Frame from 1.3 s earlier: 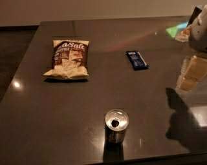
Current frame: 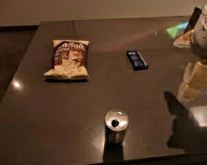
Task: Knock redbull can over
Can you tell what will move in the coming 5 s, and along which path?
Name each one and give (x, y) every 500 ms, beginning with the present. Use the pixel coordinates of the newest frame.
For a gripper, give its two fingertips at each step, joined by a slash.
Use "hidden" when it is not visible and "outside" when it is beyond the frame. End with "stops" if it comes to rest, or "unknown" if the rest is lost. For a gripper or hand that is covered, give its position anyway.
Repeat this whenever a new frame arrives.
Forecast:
red bull can: (116, 129) (116, 129) (116, 129) (116, 129) (116, 129) (116, 129) (116, 121) (115, 110) (117, 92) (122, 88) (126, 84)
robot gripper: (174, 44)/(180, 100) (164, 66)/(180, 131) (148, 81)/(169, 154) (133, 87)/(151, 161) (121, 90)/(134, 164) (115, 93)/(122, 157) (113, 93)/(115, 141) (112, 91)/(112, 121) (113, 75)/(112, 97) (117, 72)/(117, 93) (120, 70)/(121, 89)

